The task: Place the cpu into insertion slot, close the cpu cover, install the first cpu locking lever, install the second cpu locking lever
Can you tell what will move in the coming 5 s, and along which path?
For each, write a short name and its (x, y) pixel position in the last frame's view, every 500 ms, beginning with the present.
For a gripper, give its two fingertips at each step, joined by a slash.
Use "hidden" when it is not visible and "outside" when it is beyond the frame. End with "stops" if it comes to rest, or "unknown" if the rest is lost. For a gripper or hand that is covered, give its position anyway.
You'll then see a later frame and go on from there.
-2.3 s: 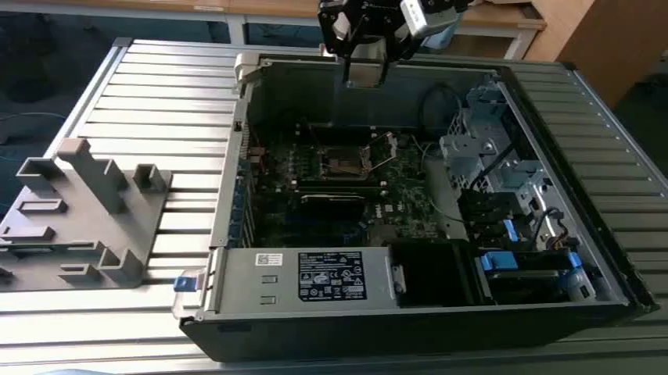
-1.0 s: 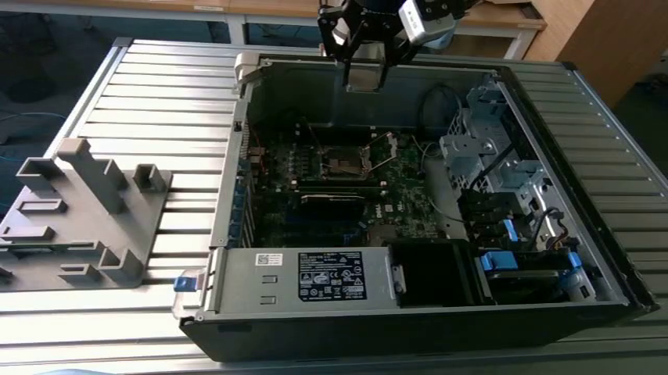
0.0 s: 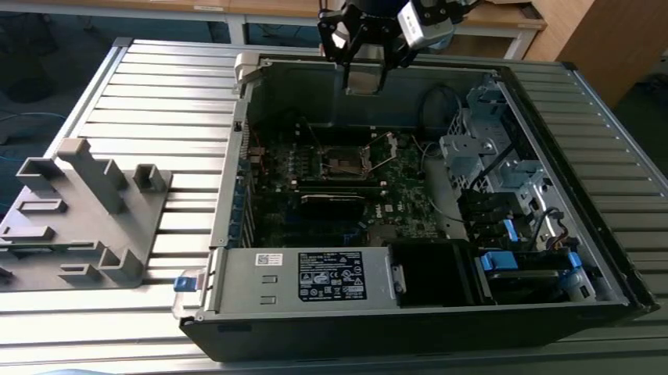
square metal CPU: (363, 82) (363, 83) (362, 85) (361, 88) (360, 92) (358, 96) (355, 100) (353, 105) (351, 108) (351, 112) (350, 115)
gripper: (376, 88)/(347, 87) (375, 89)/(347, 88) (375, 89)/(347, 88) (375, 91)/(346, 91) (374, 95)/(345, 95) (372, 99)/(344, 99) (369, 104)/(341, 103) (367, 108)/(339, 108) (365, 112)/(338, 112) (363, 117)/(337, 116) (363, 118)/(336, 118)

